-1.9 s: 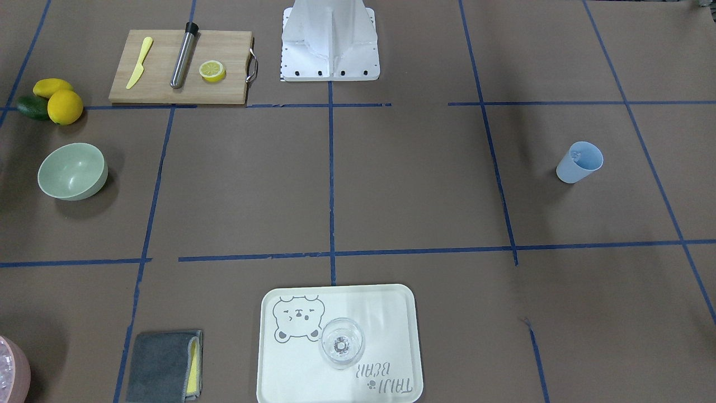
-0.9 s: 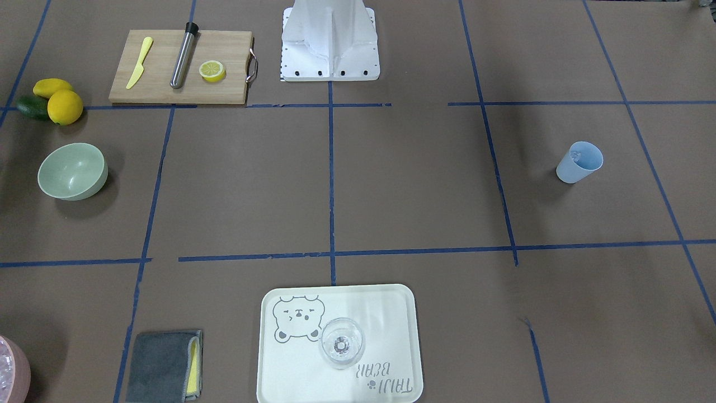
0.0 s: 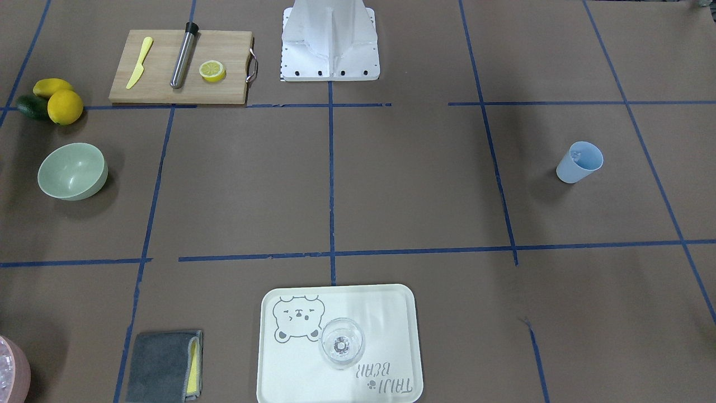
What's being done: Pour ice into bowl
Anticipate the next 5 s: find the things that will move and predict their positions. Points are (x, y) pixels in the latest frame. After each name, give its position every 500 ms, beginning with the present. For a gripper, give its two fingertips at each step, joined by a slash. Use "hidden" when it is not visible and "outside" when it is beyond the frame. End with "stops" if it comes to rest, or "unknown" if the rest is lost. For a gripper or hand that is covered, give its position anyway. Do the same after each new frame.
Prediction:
light green bowl: (73, 172) (73, 172) (73, 172) (81, 172) (139, 170) (198, 168) (275, 163) (341, 160) (384, 162) stops
robot's left gripper: outside outside outside outside outside outside outside/(710, 135) outside/(702, 128) outside/(683, 129) (651, 155)/(615, 135) (622, 152)/(585, 140)
robot's right gripper: outside (39, 174)/outside (64, 173)/(25, 179) (63, 179)/(28, 183) (54, 184)/(45, 185) (105, 180)/(103, 180) (247, 168)/(245, 168) (336, 167)/(334, 167) (358, 167)/(355, 167) (370, 165)/(341, 165) (300, 185)/(261, 182)

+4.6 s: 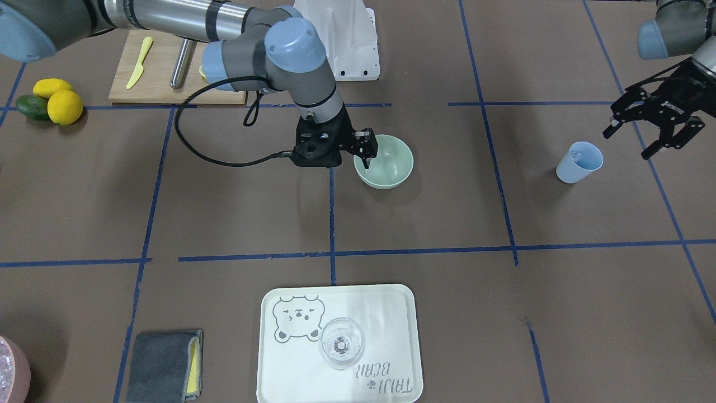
light blue cup: (580, 162) (580, 162) (580, 162) (580, 162) (580, 162) (580, 162) (580, 162) (580, 162) (580, 162) (578, 162) (560, 160)
clear ice cubes: (575, 163) (575, 163) (575, 163) (575, 163) (575, 163) (575, 163) (575, 163) (575, 163) (575, 163) (574, 163) (557, 161)
robot's left gripper: (643, 156)/(607, 137) (620, 149)/(583, 137) (605, 137)/(570, 131) (610, 136)/(575, 134) (604, 136)/(569, 134) (598, 145)/(562, 144) (589, 149)/(552, 149) (591, 156)/(555, 155) (595, 165)/(559, 165) (599, 171)/(563, 173) (597, 176)/(564, 178)
robot's right gripper: (367, 166)/(333, 166) (293, 186)/(254, 183) (278, 188)/(238, 186) (277, 189)/(238, 187) (276, 190)/(237, 188) (270, 188)/(229, 187) (225, 183)/(184, 182) (172, 175)/(129, 175) (147, 163)/(98, 164) stops

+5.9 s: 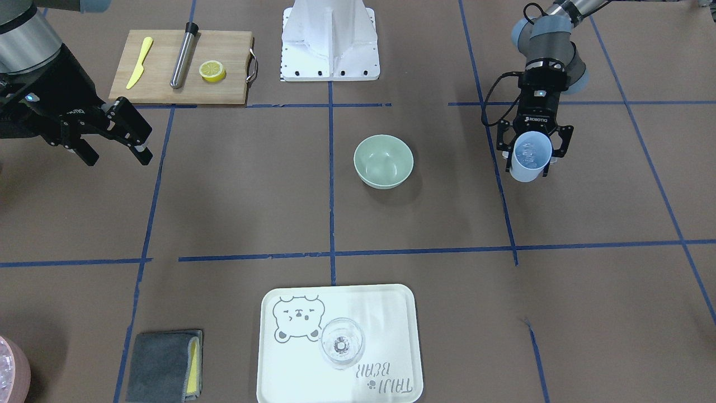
light blue cup: (530, 156) (475, 158) (444, 165) (433, 162) (428, 153) (423, 145) (430, 142) (439, 140) (449, 139) (485, 151) (521, 163)
clear ice cubes: (529, 157) (476, 158) hidden hidden hidden (385, 163) (384, 165) stops
robot's left gripper: (546, 177)/(513, 173) (490, 175)/(460, 173) (452, 183)/(434, 185) (443, 178)/(440, 185) (426, 157)/(432, 166) (418, 152)/(431, 162) (418, 150)/(434, 160) (434, 142)/(439, 155) (464, 151)/(462, 164) (515, 179)/(501, 184) (552, 181)/(524, 182)
robot's right gripper: (147, 161)/(98, 162) (144, 163)/(95, 163) (138, 162)/(89, 161) (127, 164)/(81, 160) stops

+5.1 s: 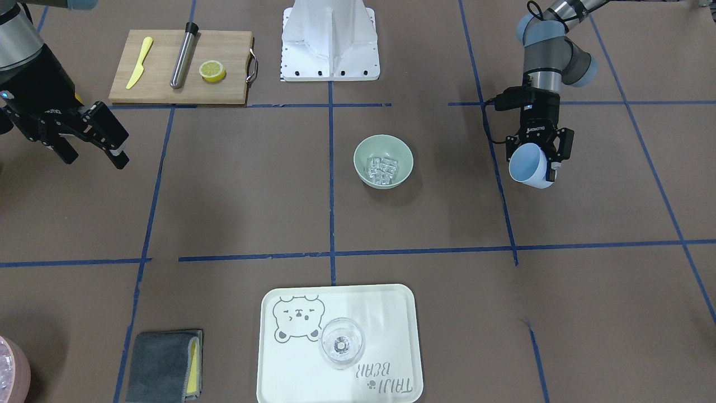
light blue cup: (531, 167) (555, 165) (578, 163) (598, 161) (592, 163) (585, 164) (582, 165) stops
robot's left gripper: (559, 180)/(528, 180) (592, 174)/(559, 175) (599, 177)/(571, 178) (607, 175)/(580, 178) (593, 178)/(566, 180) (593, 178)/(566, 181) (593, 178)/(566, 180) (591, 172)/(554, 174) (585, 155)/(548, 151) (577, 128)/(542, 117) (607, 122)/(573, 106)
robot's right gripper: (123, 165)/(75, 161) (121, 166)/(73, 162) (117, 169)/(69, 164) (114, 169)/(66, 164) (114, 170)/(65, 165) (113, 170)/(65, 165) (113, 170)/(65, 164) (114, 169)/(65, 164) (116, 170)/(68, 165) (121, 168)/(72, 164) (163, 161)/(116, 159)

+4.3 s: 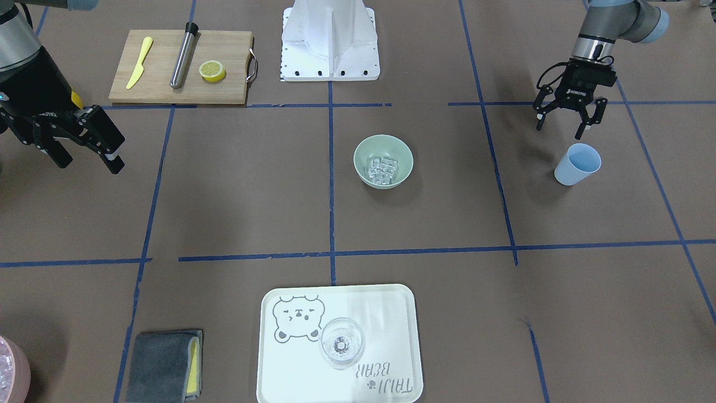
light green bowl: (384, 162) (384, 162) (384, 162) (384, 162) (384, 162) (384, 162) (383, 162) (382, 162) (351, 163) (244, 164) (138, 166)
clear ice cubes: (383, 170) (383, 170) (383, 170) (383, 170) (383, 170) (383, 170) (382, 170) (382, 170) (353, 170) (252, 171) (151, 172)
robot's left gripper: (575, 139)/(539, 131) (590, 122)/(556, 108) (626, 130)/(591, 113) (663, 144)/(622, 129) (699, 158)/(655, 144) outside/(681, 159) outside/(686, 161) outside/(688, 162) outside/(689, 161) outside/(689, 165) outside
robot's right gripper: (118, 170)/(69, 165) (138, 164)/(90, 161) (203, 155)/(158, 154) (271, 156)/(228, 153) (337, 169)/(299, 166) (369, 158)/(332, 156) (369, 163)/(333, 161) (368, 167)/(341, 165) (356, 165)/(355, 164) (280, 164)/(278, 164) (120, 175)/(118, 175)

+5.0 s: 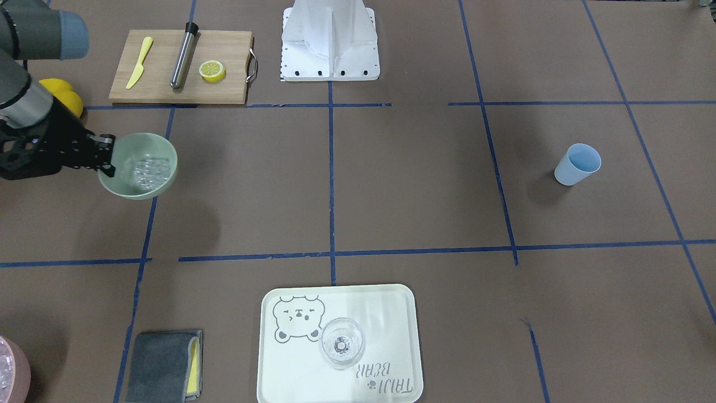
light green bowl: (138, 166) (119, 171) (100, 176) (91, 179) stops
clear ice cubes: (151, 172) (132, 177) (114, 181) (104, 184) stops
robot's left gripper: outside outside outside outside outside outside/(711, 128) outside/(710, 130) outside/(713, 134) outside outside outside
robot's right gripper: (120, 175)/(118, 175) (65, 171)/(63, 171) (65, 186)/(63, 187) (69, 188)/(67, 188) (76, 187)/(72, 188) (68, 189)/(34, 196) (2, 201)/outside outside outside stops

